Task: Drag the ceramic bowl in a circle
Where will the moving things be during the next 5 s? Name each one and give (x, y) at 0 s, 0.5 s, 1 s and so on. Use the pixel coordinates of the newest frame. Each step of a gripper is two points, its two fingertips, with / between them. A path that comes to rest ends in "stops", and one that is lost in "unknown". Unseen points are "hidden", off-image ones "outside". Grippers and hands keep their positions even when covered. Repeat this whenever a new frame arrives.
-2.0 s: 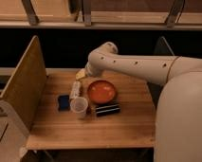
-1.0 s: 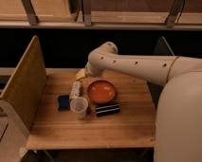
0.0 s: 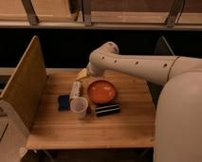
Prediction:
robot's right gripper: (80, 79)/(100, 77) (88, 79)/(108, 78) (90, 80)/(110, 79) (97, 87)/(116, 88) (101, 92)/(119, 95) (101, 94)/(119, 96) (104, 97)/(117, 99) (111, 97)/(113, 98) (115, 98)/(116, 98) (112, 91)/(113, 91) (109, 89)/(110, 89)

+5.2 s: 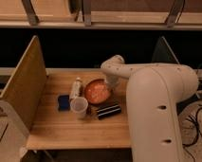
orange ceramic bowl: (98, 91) (102, 94) (102, 92) (102, 91) (104, 93) (105, 92) (101, 88) (100, 92) (103, 94) (103, 90) (96, 88)
robot's right gripper: (110, 92)/(111, 92) (115, 97)/(117, 97) (114, 92)/(116, 92) (108, 91)/(110, 91) (114, 96)/(115, 96) (118, 93)/(119, 93) (113, 86)/(114, 86) (111, 92)/(112, 92) (116, 96)/(117, 96) (115, 89)/(116, 89) (108, 85)/(109, 85)

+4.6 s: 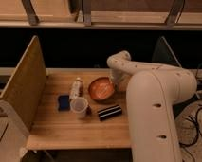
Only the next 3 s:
orange ceramic bowl: (102, 89) (94, 88) (99, 94) (107, 92) (99, 88) (99, 91) (99, 94)
robot's right gripper: (114, 88)/(115, 88) (107, 85)/(108, 85) (112, 93)/(113, 93) (119, 92)/(120, 92) (111, 87)/(113, 87) (107, 91)/(119, 91) (102, 92)/(120, 92)

